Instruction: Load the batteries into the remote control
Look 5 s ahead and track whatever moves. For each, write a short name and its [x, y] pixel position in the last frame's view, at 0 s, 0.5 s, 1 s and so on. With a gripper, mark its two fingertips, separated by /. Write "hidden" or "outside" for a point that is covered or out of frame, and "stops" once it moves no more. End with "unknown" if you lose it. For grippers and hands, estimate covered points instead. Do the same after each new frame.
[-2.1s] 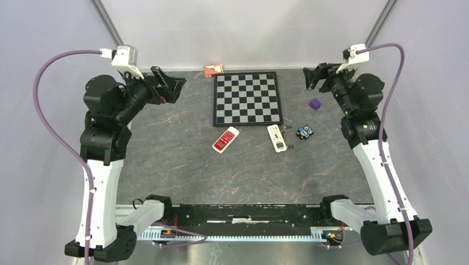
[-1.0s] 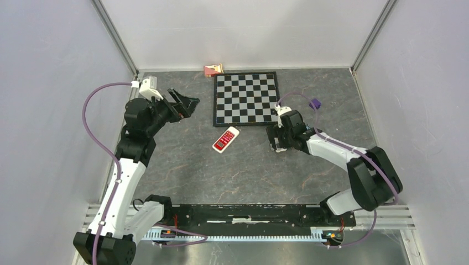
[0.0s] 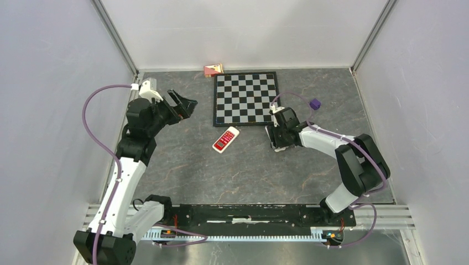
white remote control: [275, 138] [251, 119] [236, 111] [231, 113] [227, 114] [226, 114] [227, 116] [233, 120] [240, 115] [246, 103] [245, 102]
beige battery cover: hidden hidden hidden hidden hidden hidden hidden hidden [250, 112] [258, 102] [256, 101]
robot's left gripper: [179, 107]/[195, 101] [195, 110]/[206, 105] [229, 111]/[231, 107] [231, 108]/[231, 107] [231, 112]/[234, 111] [224, 112]/[230, 118] [225, 111]/[231, 121] [228, 116]/[233, 127] [219, 110]/[233, 127] [224, 100]/[235, 102] [230, 101]/[231, 100]
robot's right gripper: [273, 145]/[282, 143] [244, 128]/[248, 127] [235, 122]/[232, 121] [230, 124]/[228, 124] [227, 128]/[227, 128] [233, 112]/[243, 108] [227, 113]/[241, 110] [226, 116]/[229, 116] [240, 110]/[243, 110] [255, 93]/[256, 92] [255, 95]/[254, 95]

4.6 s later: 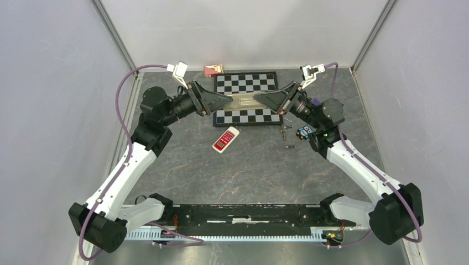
white remote control: [245, 102] [244, 103] [241, 116] [237, 137] [233, 156] [233, 160] stops
beige battery cover: [257, 101] [256, 102] [252, 115] [247, 137] [241, 158] [240, 162] stops
robot's left gripper: [227, 98]/[232, 98] [231, 106]/[232, 105] [234, 108]/[234, 107] [230, 121]/[231, 120] [227, 158]/[230, 156] stops
robot's right gripper: [255, 94]/[255, 94] [254, 95]/[253, 95] [252, 98]/[252, 99] [248, 110]/[255, 111] [250, 142]/[261, 143] [243, 157]/[248, 157] stops

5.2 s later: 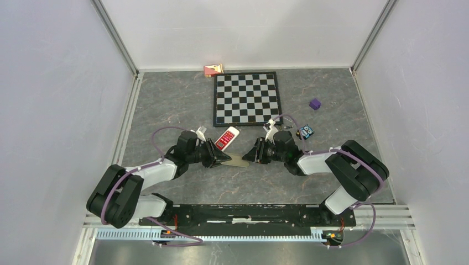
white remote control: [234, 160] [234, 160] [233, 160] [231, 159] [229, 159] [228, 161] [231, 155] [236, 139] [237, 126] [238, 121] [238, 121]
beige battery cover: [241, 162] [241, 162] [241, 161] [239, 157] [244, 154] [255, 155] [256, 155] hidden [256, 155] stops
robot's left gripper: [228, 160]/[230, 158] [228, 161]/[230, 159] [227, 160]/[230, 158] [225, 158]/[228, 156] [225, 157]/[228, 156] [219, 158]/[223, 158] [226, 147]/[228, 149] [229, 141]/[230, 145] [234, 113]/[237, 119] [233, 107]/[235, 112] [235, 107]/[236, 110]
robot's right gripper: [242, 158]/[246, 159] [242, 158]/[246, 159] [242, 157]/[244, 159] [242, 155]/[244, 157] [243, 143]/[246, 144] [246, 146]/[256, 145] [241, 154]/[242, 139] [238, 156]/[237, 153] [234, 144]/[234, 141] [235, 137]/[234, 135] [234, 138]/[233, 136]

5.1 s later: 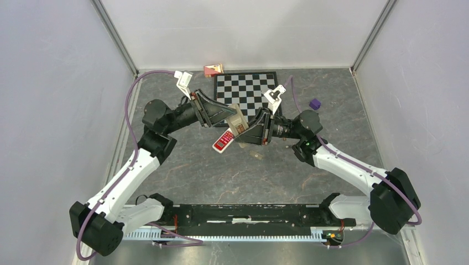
white remote control: [237, 122] [233, 127] [227, 135] [226, 137] [227, 136] [228, 134] stops
robot's left gripper: [235, 108]/[236, 110] [236, 111]/[237, 112] [227, 119]/[230, 120] [225, 121]/[228, 122] [227, 121]/[230, 122] [229, 119]/[232, 120] [229, 116]/[232, 117] [227, 112]/[229, 113] stops
robot's right gripper: [234, 138]/[233, 136] [233, 140]/[233, 132] [259, 112]/[270, 109] [281, 135]/[289, 134] [286, 146]/[296, 140] [291, 150]/[296, 145] [285, 146]/[289, 141] [282, 147]/[288, 141] [284, 147]/[289, 143] [287, 149]/[290, 146] [286, 147]/[286, 147]

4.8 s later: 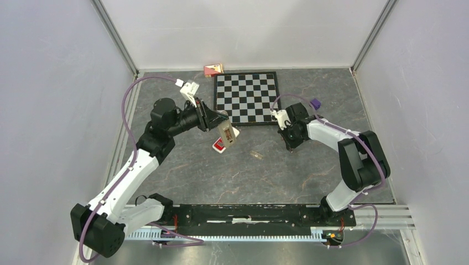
white remote control: [226, 130] [229, 136] [233, 138] [233, 137] [233, 138] [233, 138] [233, 135] [234, 131] [234, 128] stops
small dark battery: [290, 148] [267, 127] [239, 127] [236, 136] [237, 138] [237, 138] [237, 136] [238, 133] [238, 130] stops
robot's left gripper: [226, 115]/[228, 116] [227, 120]/[229, 120] [228, 122]/[230, 121] [229, 122]/[232, 120] [231, 123]/[233, 121] [231, 124]/[233, 122] [231, 123]/[233, 121] [231, 117]/[233, 115] [231, 113]/[233, 111] [231, 111]/[233, 109] [231, 109]/[233, 107]
robot's right gripper: [288, 148]/[288, 148] [266, 127]/[266, 127] [239, 124]/[239, 124] [235, 133]/[236, 132] [235, 135]/[236, 134] [235, 140]/[240, 134] [233, 129]/[247, 121] [245, 124]/[256, 133] [241, 122]/[247, 137] [238, 125]/[244, 140] [238, 121]/[243, 137]

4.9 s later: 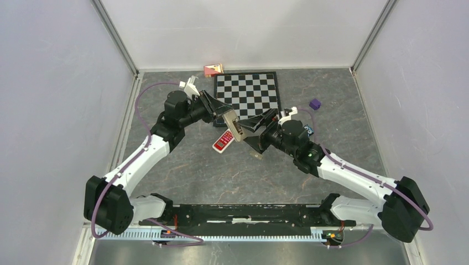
white remote control: [234, 124] [235, 125] [236, 126] [236, 127] [235, 127] [235, 127] [233, 127] [222, 124] stops
small dark battery: [237, 127] [239, 128] [240, 129] [239, 130] [239, 130] [239, 130] [237, 130] [226, 127] stops
robot's left gripper: [231, 109]/[233, 107] [232, 109]/[234, 107] [233, 110]/[235, 108] [233, 110]/[235, 108] [233, 109]/[235, 108] [232, 110]/[234, 109] [231, 110]/[233, 108] [220, 108]/[221, 106] [219, 111]/[221, 110] stops
robot's right gripper: [238, 122]/[243, 137] [236, 117]/[238, 133] [236, 117]/[236, 132] [235, 118]/[234, 133] [234, 121]/[234, 132] [234, 123]/[234, 133] [237, 117]/[237, 132] [256, 109]/[267, 112] [281, 135]/[289, 134] stops

